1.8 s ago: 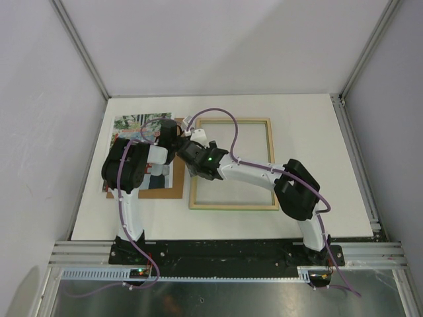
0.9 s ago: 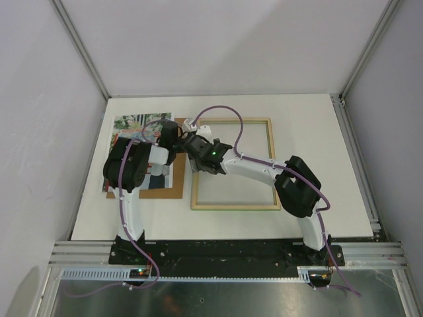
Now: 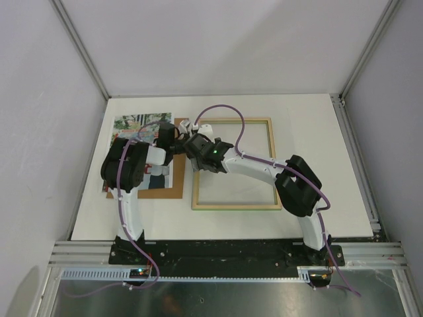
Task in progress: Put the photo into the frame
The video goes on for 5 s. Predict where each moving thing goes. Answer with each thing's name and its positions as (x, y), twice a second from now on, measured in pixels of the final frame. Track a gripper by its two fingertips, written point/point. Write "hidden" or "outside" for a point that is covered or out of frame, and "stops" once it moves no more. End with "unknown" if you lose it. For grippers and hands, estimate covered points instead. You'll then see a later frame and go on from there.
wooden picture frame: (236, 163) (237, 163) (237, 163) (237, 163) (237, 163) (240, 162) (249, 163) (265, 169) (270, 170) stops
robot's left gripper: (211, 155)/(215, 148) (200, 153)/(207, 144) (191, 155)/(199, 146) (189, 155)/(194, 150) (194, 153)/(194, 153) (200, 153)/(200, 153) (209, 152)/(209, 152) (225, 156)/(225, 156) (229, 160)/(229, 160) (155, 136)/(164, 128) (113, 160)/(122, 147)
robot's right gripper: (201, 164)/(217, 160) (201, 165)/(217, 161) (202, 166)/(219, 162) (217, 155)/(233, 154) (254, 140)/(270, 143) (266, 143)/(281, 147) (269, 145)/(284, 150) (270, 146)/(284, 151) (268, 147)/(282, 152) (231, 159)/(244, 161) (194, 178)/(206, 179)

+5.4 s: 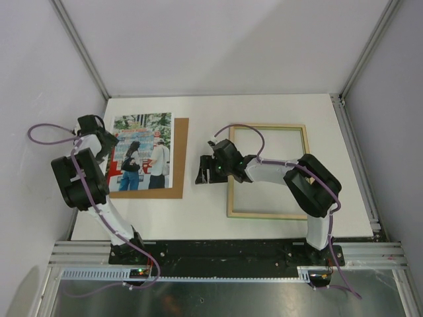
printed photo with white back: (141, 151) (141, 151) (147, 151) (153, 151) (160, 151) (162, 151) (163, 152) (165, 154) stops
brown backing board: (150, 158) (150, 158) (155, 158) (159, 158) (164, 159) (165, 159) (166, 159) (167, 160) stops
robot's left gripper: (103, 159)/(114, 146) (97, 160)/(113, 150) (101, 158)/(118, 149) (119, 158)/(136, 150) (129, 162)/(146, 154) (130, 164)/(147, 156) (131, 164)/(148, 156) stops
robot's right gripper: (197, 182)/(209, 181) (199, 178)/(212, 175) (202, 176)/(215, 174) (197, 173)/(209, 172) (193, 173)/(205, 173) (193, 164)/(204, 166) (194, 163)/(203, 166) (190, 164)/(197, 169) (193, 168)/(201, 172) (197, 171)/(203, 174) (203, 175)/(203, 175)

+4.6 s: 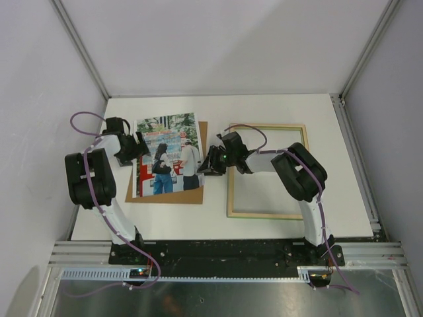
printed photo with white back: (168, 155) (170, 154) (182, 148) (214, 158) (219, 163) (219, 163) (219, 162) (219, 161) (219, 159) (219, 152) (225, 150)
robot's left gripper: (134, 164)/(150, 155) (134, 164)/(150, 155) (133, 154)/(149, 143) (165, 153)/(182, 146) (184, 162)/(201, 157) (188, 166)/(204, 162) (189, 166)/(205, 163) (193, 164)/(209, 162) (209, 161)/(227, 162) (236, 156)/(257, 164) (231, 164)/(247, 172)
robot's right gripper: (199, 172)/(203, 174) (203, 175)/(203, 175) (208, 159)/(208, 159) (244, 175)/(244, 175) (256, 189)/(266, 193) (251, 186)/(260, 190) (248, 174)/(256, 180) (245, 158)/(252, 164) (248, 155)/(248, 155) (245, 142)/(245, 142) (247, 144)/(247, 144)

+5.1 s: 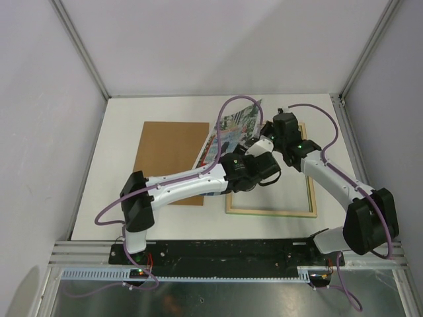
wooden picture frame: (270, 168) (270, 168) (270, 168) (270, 168) (270, 168) (270, 168) (261, 166) (251, 164) (246, 163) stops
printed photo with white back: (226, 149) (229, 146) (241, 141) (259, 132) (241, 153) (237, 155) (236, 158) (236, 161) (243, 161) (248, 162) (247, 163)
robot's left gripper: (231, 165)/(246, 173) (235, 167)/(240, 171) (239, 157)/(239, 157) (259, 116)/(259, 116) (209, 150)/(209, 150) (207, 157)/(207, 157) (208, 159)/(208, 159) (209, 164)/(209, 164) (216, 168)/(216, 168) (222, 171)/(222, 171) (219, 173)/(227, 170)
robot's right gripper: (247, 143)/(247, 143) (247, 142)/(247, 142) (247, 132)/(256, 139) (329, 105)/(341, 119) (309, 128)/(325, 142) (322, 169)/(325, 173) (314, 180)/(314, 180) (294, 178)/(294, 178) (288, 176)/(289, 176) (288, 176)/(289, 176) (289, 174)/(294, 179)

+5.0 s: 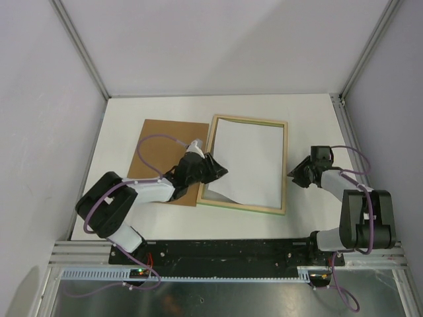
wooden picture frame: (246, 163) (246, 163) (246, 163) (255, 162) (266, 160) stops
printed photo with white back: (247, 162) (246, 163) (246, 163) (255, 162) (266, 160) stops
robot's left gripper: (221, 173)/(227, 170) (197, 168)/(210, 164) (198, 171)/(198, 171) (216, 172)/(216, 172) (220, 163)/(221, 163) (137, 135)/(143, 130) (122, 158)/(131, 148) (128, 154)/(135, 146) (133, 152)/(139, 145) (137, 155)/(143, 149) (155, 151)/(163, 146)
robot's right gripper: (289, 174)/(293, 179) (291, 164)/(298, 170) (284, 165)/(291, 170) (284, 165)/(291, 170) (273, 164)/(281, 168) (213, 165)/(224, 167) (196, 165)/(208, 167) (190, 162)/(202, 165) (190, 161)/(200, 165) (190, 151)/(200, 156) (196, 147)/(206, 151)

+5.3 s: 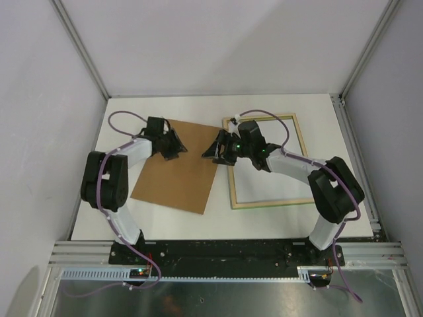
brown backing board: (180, 164) (182, 166) (182, 166) (182, 166) (179, 164) (176, 161) (184, 160) (201, 150) (230, 131) (244, 122) (254, 116)
robot's left gripper: (178, 155)/(186, 151) (182, 155)/(190, 149) (143, 138)/(153, 130) (147, 146)/(156, 139) (150, 145)/(159, 138) (152, 144)/(160, 138) (160, 148)/(169, 141) (191, 130)/(208, 131) (221, 150)/(243, 160) (235, 148)/(254, 159) (238, 143)/(254, 151)
robot's right gripper: (203, 155)/(213, 160) (215, 160)/(226, 165) (209, 166)/(223, 171) (206, 163)/(223, 170) (199, 158)/(213, 165) (196, 151)/(204, 155) (199, 155)/(199, 155) (215, 142)/(215, 142) (242, 126)/(242, 126) (256, 115)/(256, 115) (261, 110)/(261, 110)

